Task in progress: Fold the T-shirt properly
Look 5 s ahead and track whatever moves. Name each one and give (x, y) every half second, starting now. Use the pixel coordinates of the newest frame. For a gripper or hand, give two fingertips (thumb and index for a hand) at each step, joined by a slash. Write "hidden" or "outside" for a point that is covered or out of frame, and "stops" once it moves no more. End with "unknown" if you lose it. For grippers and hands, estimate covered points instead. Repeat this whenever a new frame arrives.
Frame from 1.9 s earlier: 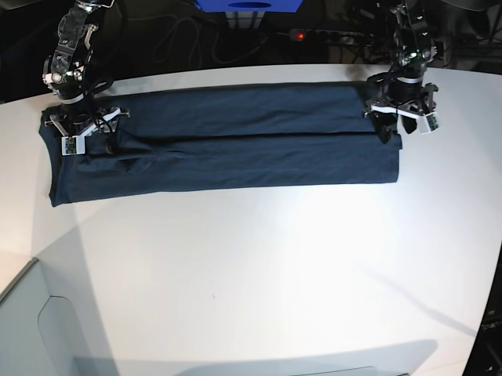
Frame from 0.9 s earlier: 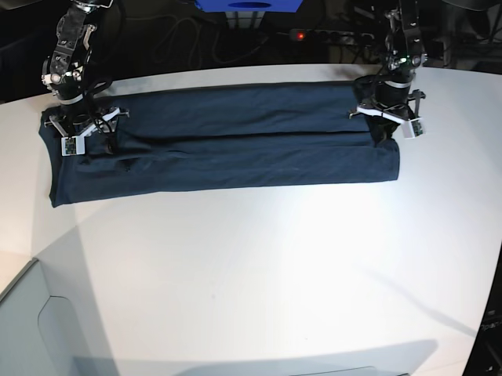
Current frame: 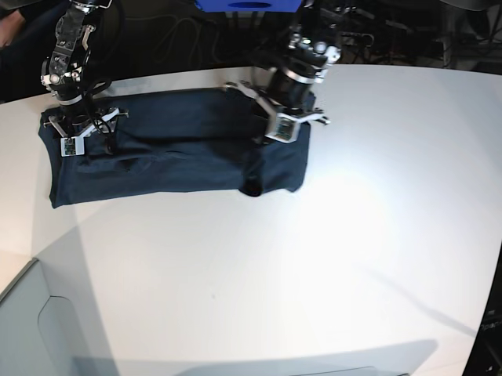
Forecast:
dark navy T-shirt: (177, 146) (166, 146) (164, 146) (163, 147) (163, 147) (163, 148) (164, 148) (168, 146) (170, 146) (175, 148) (188, 149)
robot's left gripper: (271, 154)/(268, 153) (214, 157)/(211, 155) (198, 164)/(195, 163) (198, 168)/(195, 166) (192, 181)/(179, 174) (234, 160)/(223, 155) (177, 145)/(167, 136) (272, 171)/(260, 166) (319, 172)/(306, 169) (309, 169)/(297, 167) (296, 175)/(284, 173)
robot's right gripper: (103, 155)/(79, 155) (102, 155)/(79, 155) (102, 155)/(79, 155) (102, 155)/(79, 155) (103, 155)/(79, 155) (103, 159)/(79, 160) (101, 160)/(77, 161) (76, 186)/(44, 182) (74, 179)/(45, 172) (72, 178)/(70, 177) (90, 201)/(87, 201)

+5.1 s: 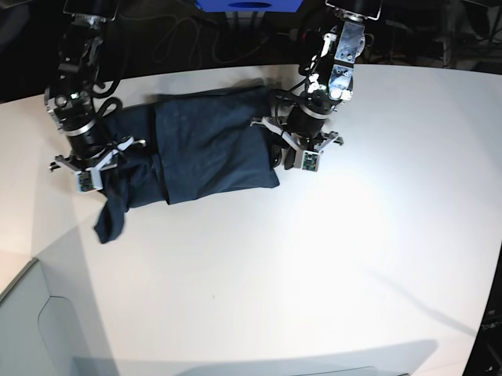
dark navy T-shirt: (191, 150) (209, 147) (214, 146) stops
red-handled screwdriver: hidden hidden hidden hidden hidden hidden hidden (24, 141) (24, 140) (3, 146) (3, 146)
human hand: outside outside outside outside outside outside outside (17, 139)/(24, 155) (16, 138)/(24, 154) (9, 99)/(25, 113) outside
robot's left gripper: (296, 175)/(284, 173) (298, 175)/(286, 173) (298, 174)/(286, 172) (300, 175)/(288, 172) (334, 184)/(321, 183) (415, 166)/(403, 169) (416, 166)/(405, 169) (417, 166)/(405, 169) (373, 181)/(350, 183) (320, 182)/(290, 183) (301, 184)/(284, 185)
robot's right gripper: (107, 201)/(104, 202) (200, 180)/(197, 182) (228, 171)/(225, 173) (225, 171)/(221, 174) (226, 169)/(200, 189) (171, 163)/(165, 166) (182, 143)/(181, 143) (231, 129)/(230, 130) (203, 142)/(202, 143) (203, 138)/(202, 139) (203, 137)/(202, 138)

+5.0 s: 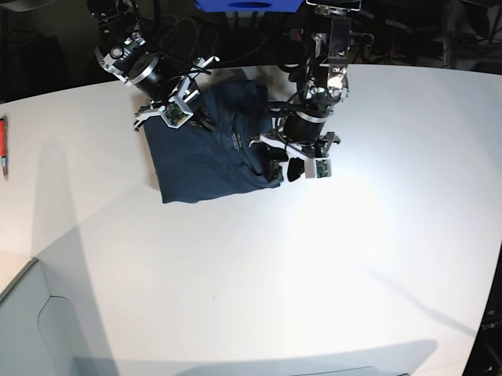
robot's left gripper: (301, 184)/(284, 185) (292, 189)/(291, 189) (297, 201)/(296, 201) (301, 209)/(300, 209) (331, 195)/(296, 198) (282, 139)/(248, 136) (292, 141)/(258, 139) (290, 146)/(261, 149) (292, 146)/(263, 149) (309, 151)/(281, 156) (286, 153)/(280, 154)
robot's right gripper: (203, 137)/(202, 138) (202, 137)/(201, 138) (199, 136)/(198, 137) (199, 136)/(198, 137) (188, 142)/(187, 143) (181, 142)/(180, 143) (181, 138)/(180, 139) (173, 140)/(172, 141) stops

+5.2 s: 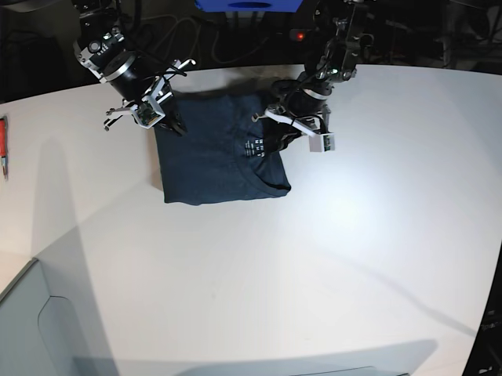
dark navy T-shirt: (220, 150) (216, 166) (192, 149) (181, 136) (187, 145) (193, 155) (195, 157) (197, 156) (202, 154) stops
robot's left gripper: (286, 153)/(283, 153) (290, 194)/(288, 194) (222, 217)/(220, 215) (191, 198)/(191, 195) (209, 231)/(207, 215) (205, 249)/(202, 228) (350, 270)/(333, 256) (439, 174)/(422, 173) (436, 172)/(418, 170) (434, 161)/(417, 159) (432, 145)/(414, 143)
robot's right gripper: (173, 140)/(172, 141) (117, 156)/(115, 156) (83, 151)/(82, 151) (82, 149)/(81, 149) (84, 143)/(83, 143) (86, 139)/(84, 139) (115, 155)/(114, 155) (131, 142)/(130, 142) (144, 129)/(142, 129) (121, 137)/(120, 137) (144, 122)/(142, 122)

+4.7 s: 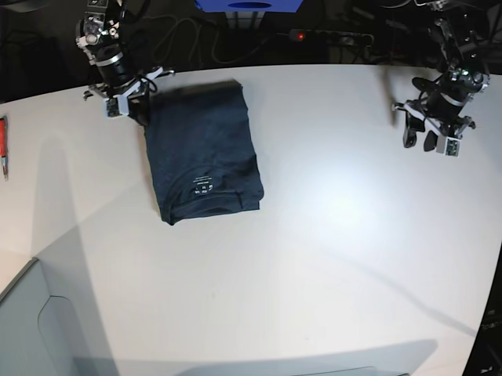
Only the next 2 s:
robot's left gripper: (433, 154)/(416, 152) (429, 129)/(411, 126) (424, 51)/(424, 51) (369, 6)/(369, 6) outside
robot's right gripper: (138, 127)/(136, 127) (132, 116)/(131, 116) (134, 42)/(132, 42) (171, 14)/(170, 15) (173, 6)/(172, 6)

